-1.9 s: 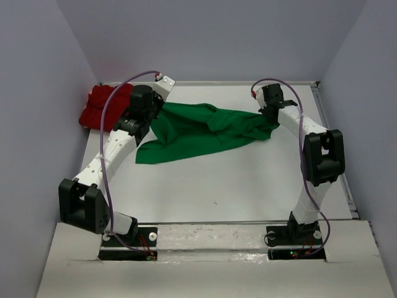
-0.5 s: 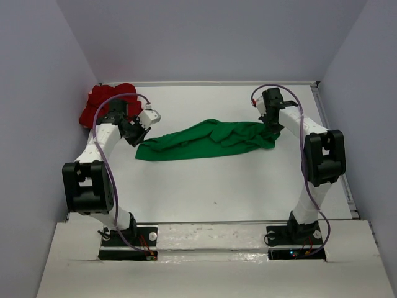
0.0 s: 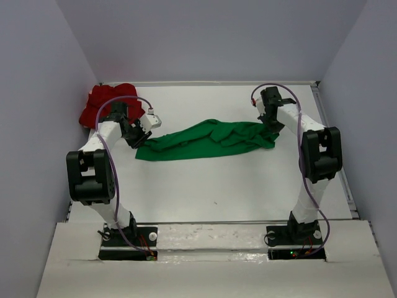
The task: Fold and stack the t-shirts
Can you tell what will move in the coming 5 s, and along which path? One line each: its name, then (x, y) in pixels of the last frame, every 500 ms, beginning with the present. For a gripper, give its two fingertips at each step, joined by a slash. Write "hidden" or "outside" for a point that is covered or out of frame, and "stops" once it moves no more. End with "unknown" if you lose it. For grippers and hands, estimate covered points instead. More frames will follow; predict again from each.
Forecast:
robot's left gripper: (141, 141)/(144, 145) (144, 137)/(148, 145) (152, 140)/(155, 149) (153, 147)/(154, 152) (154, 145)/(154, 145) (146, 125)/(146, 125) (147, 129)/(147, 129) (149, 132)/(149, 132) (150, 134)/(150, 134) (151, 136)/(151, 136) (154, 139)/(154, 139)
robot's right gripper: (279, 132)/(279, 132) (278, 132)/(278, 132) (278, 132)/(278, 132) (278, 134)/(278, 134) (278, 134)/(278, 134) (275, 136)/(279, 133) (266, 125)/(274, 120) (264, 128)/(268, 125) (265, 131)/(269, 128) (271, 129)/(277, 125) (269, 121)/(276, 117)

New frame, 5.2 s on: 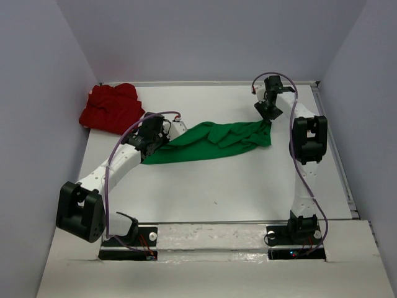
green t-shirt: (208, 141) (209, 142) (210, 142) (210, 142) (211, 142) (210, 139) (208, 121) (214, 102) (210, 133) (208, 128) (213, 89)
robot's left gripper: (155, 139)/(155, 139) (157, 142)/(157, 142) (158, 140)/(158, 140) (160, 141)/(160, 141) (161, 143)/(161, 143) (161, 141)/(161, 141) (131, 88)/(131, 88) (125, 90)/(125, 90) (115, 93)/(115, 93) (126, 87)/(126, 87) (121, 58)/(121, 58)
robot's right gripper: (268, 123)/(274, 119) (266, 125)/(272, 122) (266, 130)/(273, 126) (265, 122)/(272, 118) (262, 128)/(268, 124) (266, 126)/(266, 126) (279, 94)/(279, 94) (305, 77)/(305, 77) (317, 93)/(317, 93) (286, 86)/(286, 86) (290, 55)/(290, 55)

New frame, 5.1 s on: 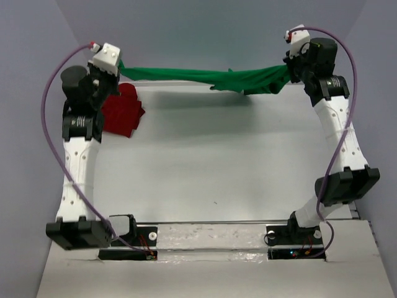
green t-shirt: (214, 80) (218, 133) (212, 148) stops
robot's left gripper: (119, 69)/(119, 69) (109, 111)/(109, 111) (123, 90)/(123, 90) (141, 105)/(157, 114) (129, 90)/(150, 104) (127, 124)/(146, 137) (123, 133)/(142, 145) (123, 134)/(143, 146) stops
robot's right gripper: (294, 67)/(294, 67) (321, 95)/(321, 95) (293, 89)/(293, 89) (262, 110)/(278, 101) (271, 110)/(289, 101) (261, 138)/(268, 134) (242, 138)/(247, 135) (238, 148)/(242, 145) (239, 143)/(244, 140) (240, 145)/(245, 141) (243, 142)/(243, 142)

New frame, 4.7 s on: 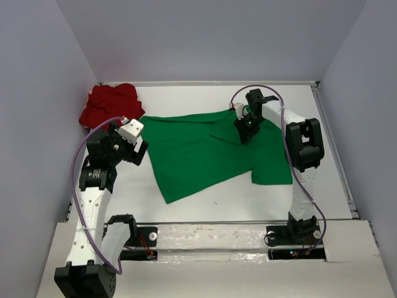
robot's right gripper: (242, 143)/(244, 141) (243, 142)/(243, 142) (244, 139)/(244, 139) (243, 104)/(243, 104) (237, 109)/(240, 106) (242, 129)/(246, 125) (235, 131)/(239, 128) (234, 134)/(238, 131) (234, 135)/(238, 131) (237, 132)/(237, 132) (237, 132)/(237, 132)

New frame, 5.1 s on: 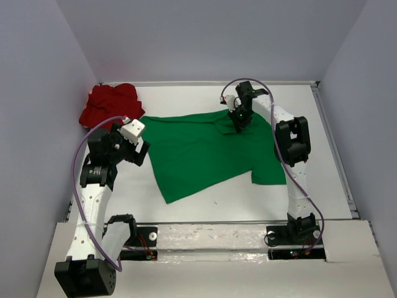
robot's left gripper: (129, 136)/(147, 149) (130, 136)/(148, 149) (130, 137)/(148, 150) (130, 137)/(147, 149) (127, 135)/(145, 146) (119, 136)/(138, 145) (116, 137)/(135, 145) (118, 137)/(136, 146) (118, 131)/(137, 142) (130, 133)/(146, 142) (150, 134)/(150, 134)
robot's right gripper: (238, 132)/(238, 132) (239, 126)/(239, 126) (240, 125)/(240, 125) (238, 95)/(238, 95) (233, 92)/(233, 92) (227, 84)/(227, 84) (227, 85)/(227, 85) (227, 85)/(234, 72) (246, 60)/(255, 46) (266, 76)/(273, 72) (248, 111)/(248, 111)

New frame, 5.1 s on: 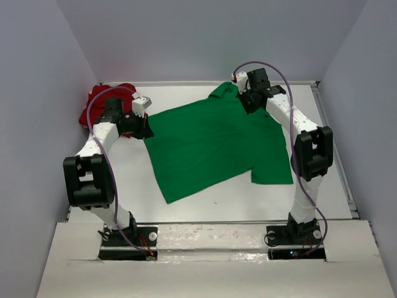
green t-shirt: (215, 142) (215, 142) (215, 142) (216, 143) (220, 146) (224, 149) (224, 151) stops
robot's left gripper: (154, 134)/(154, 134) (160, 141)/(160, 141) (158, 142)/(158, 142) (158, 138)/(158, 138) (156, 135)/(156, 135) (160, 121)/(160, 121) (166, 121)/(166, 121) (165, 113)/(165, 113) (169, 127)/(169, 127) stops
robot's right gripper: (246, 109)/(246, 109) (240, 108)/(240, 108) (241, 117)/(241, 117) (246, 120)/(246, 120) (252, 124)/(252, 124) (258, 133)/(258, 133) (258, 130)/(258, 130) (259, 105)/(259, 105) (262, 114)/(262, 114) (263, 114)/(263, 114) (266, 113)/(266, 113)

